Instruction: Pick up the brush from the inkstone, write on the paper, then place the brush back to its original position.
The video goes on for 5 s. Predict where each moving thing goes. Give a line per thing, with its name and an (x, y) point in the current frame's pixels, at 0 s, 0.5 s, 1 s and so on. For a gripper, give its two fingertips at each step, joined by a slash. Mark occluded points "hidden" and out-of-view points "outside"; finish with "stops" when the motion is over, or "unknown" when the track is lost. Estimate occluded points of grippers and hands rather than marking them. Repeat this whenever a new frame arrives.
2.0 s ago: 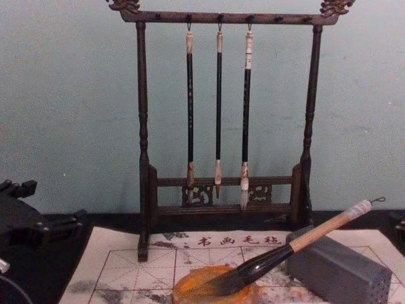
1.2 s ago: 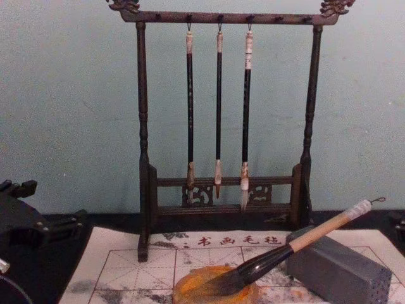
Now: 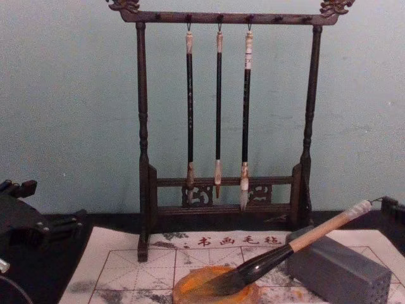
robot's right gripper: (387, 201)/outside (378, 193)/outside (366, 197)/(392, 229) (352, 188)/(372, 223) (345, 187)/(363, 223) (341, 187)/(359, 223) (342, 186)/(359, 222) (341, 186)/(359, 222) (341, 186)/(359, 222) (344, 192)/(354, 215) (349, 201)/(353, 208)

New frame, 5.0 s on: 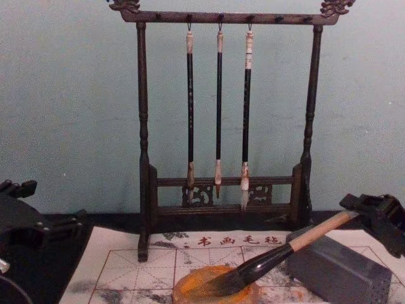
large wooden calligraphy brush: (278, 254) (278, 254) (279, 246) (283, 239) (300, 239) (317, 239) (336, 245) (356, 252) (355, 260) (340, 256) (317, 247)
robot's right gripper: (349, 201)/(353, 208) (349, 201)/(353, 209) (349, 194)/(352, 203) (354, 184)/(356, 192) (369, 172)/(371, 181) (390, 171)/(392, 180) outside outside outside (399, 175)/(400, 183) (376, 170)/(376, 177)

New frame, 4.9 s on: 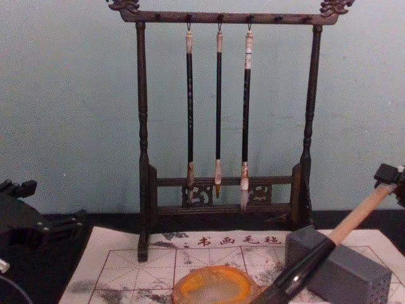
large wooden calligraphy brush: (323, 250) (300, 242) (276, 239) (254, 239) (240, 244) (229, 246) (224, 247) (225, 247) (233, 246) (244, 243) (254, 241)
robot's right gripper: (382, 172)/(383, 180) (360, 166)/(361, 173) (335, 165)/(336, 172) (307, 161)/(309, 168) (291, 162)/(293, 167) (276, 161)/(280, 164) (270, 159)/(274, 162) (270, 159)/(274, 161) (277, 155)/(281, 157) (291, 149)/(295, 151) (300, 152)/(304, 153)

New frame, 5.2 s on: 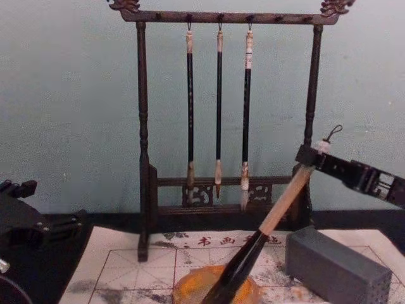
large wooden calligraphy brush: (259, 239) (268, 233) (268, 218) (259, 214) (262, 217) (269, 222) (273, 229) (277, 235) (278, 239) (283, 244) (284, 246)
robot's right gripper: (303, 150)/(307, 151) (311, 148)/(315, 148) (322, 124)/(326, 128) (311, 127)/(315, 131) (314, 136)/(318, 140) (331, 148)/(336, 154) (336, 157)/(341, 163) (336, 163)/(341, 170) (343, 172)/(347, 179) (352, 183)/(357, 190) (353, 191)/(358, 198)

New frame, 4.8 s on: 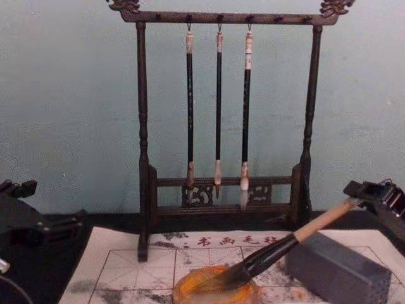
robot's right gripper: (353, 188)/(358, 195) (353, 195)/(358, 202) (353, 197)/(359, 204) (353, 197)/(358, 204) (349, 195)/(359, 207) (343, 187)/(364, 213) (343, 184)/(367, 215) (356, 193)/(385, 215) (384, 220)/outside (392, 234)/outside (392, 233)/outside

